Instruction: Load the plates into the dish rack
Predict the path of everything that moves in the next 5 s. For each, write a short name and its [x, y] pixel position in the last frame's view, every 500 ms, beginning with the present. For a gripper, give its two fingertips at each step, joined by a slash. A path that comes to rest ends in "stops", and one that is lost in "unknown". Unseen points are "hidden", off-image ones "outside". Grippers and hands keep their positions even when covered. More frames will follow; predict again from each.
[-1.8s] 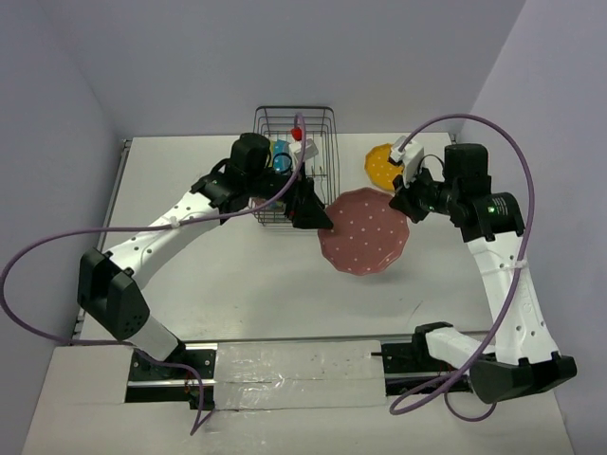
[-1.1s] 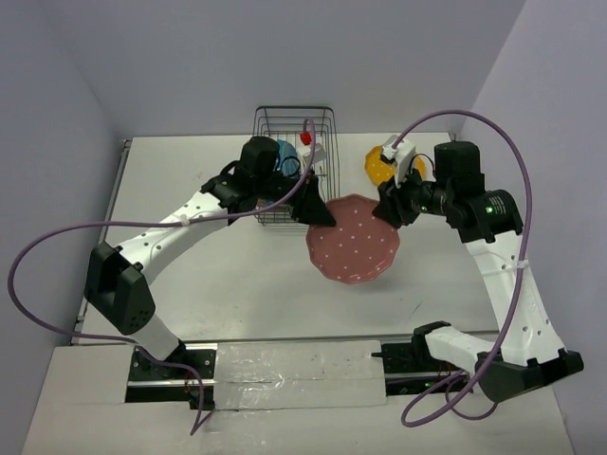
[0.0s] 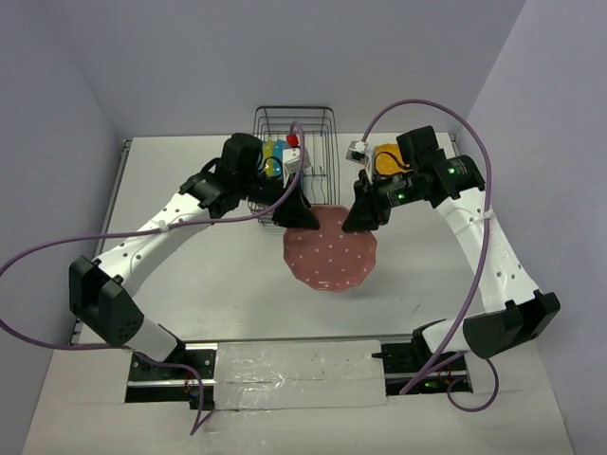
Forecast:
pink polka-dot plate: [329, 248] [336, 209] [341, 159] [321, 162] [311, 166] [305, 168] [303, 169] stops
robot's left gripper: [318, 218]/[319, 226] [237, 139]/[258, 150] [194, 126]/[225, 130] [174, 136]/[208, 134] [161, 143]/[198, 140] [158, 145]/[195, 142] [155, 145]/[193, 141] [159, 145]/[196, 141] [175, 135]/[210, 136] [182, 136]/[216, 137] [183, 137]/[217, 138]
robot's right gripper: [342, 228]/[345, 222] [346, 190]/[353, 187] [356, 144]/[366, 144] [326, 145]/[335, 144] [314, 150]/[322, 148] [308, 147]/[315, 146] [305, 159]/[312, 157] [285, 165]/[312, 159] [325, 128]/[363, 129] [411, 159]/[435, 172] [419, 180]/[435, 193]

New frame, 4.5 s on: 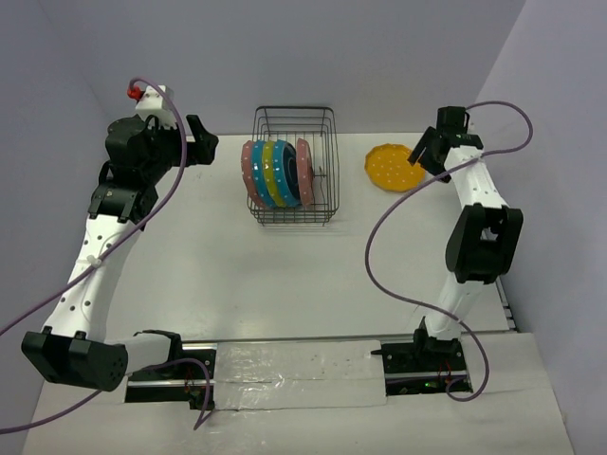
orange polka-dot plate: [395, 168] [395, 168] [395, 168] [395, 171] [396, 179] [398, 178] [376, 177] [349, 191] [337, 213] [330, 231] [326, 232]
robot's left gripper: [183, 137]/[217, 137] [184, 137]/[217, 138] [186, 140]/[219, 140] [187, 140]/[220, 140] [202, 143]/[232, 148] [229, 146]/[256, 157] [286, 154]/[305, 168] [303, 177]/[321, 187] [315, 186]/[319, 187] [313, 205]/[314, 207] [311, 206]/[312, 209]
robot's right gripper: [414, 164]/[436, 177] [418, 179]/[433, 192] [415, 183]/[425, 191] [417, 185]/[417, 185] [424, 194]/[424, 194] [430, 190]/[430, 190] [419, 173]/[419, 173] [385, 187]/[385, 187] [374, 192]/[376, 192] [345, 195]/[361, 187] [336, 217]/[343, 210]

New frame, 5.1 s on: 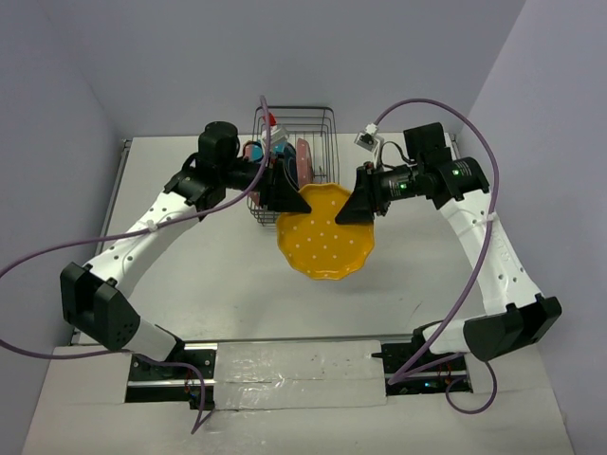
orange polka-dot plate: [325, 231] [325, 234] [351, 173] [347, 153] [333, 150] [326, 156] [318, 161] [313, 162] [310, 167] [308, 173] [307, 173]
robot's left gripper: [311, 204]/[311, 208] [308, 197]/[310, 211] [234, 140]/[256, 151] [193, 132]/[226, 137] [168, 140]/[204, 135] [168, 145]/[204, 139] [167, 148]/[203, 143] [166, 149]/[202, 144] [164, 150]/[200, 144] [162, 149]/[199, 144] [177, 138]/[213, 135]
robot's right gripper: [336, 219]/[342, 213] [337, 225]/[340, 221] [356, 179]/[365, 177] [360, 136]/[370, 136] [339, 138]/[349, 138] [323, 151]/[332, 150] [316, 156]/[325, 155] [312, 158]/[320, 157] [312, 168]/[319, 166] [304, 172]/[325, 167] [291, 144]/[328, 138]

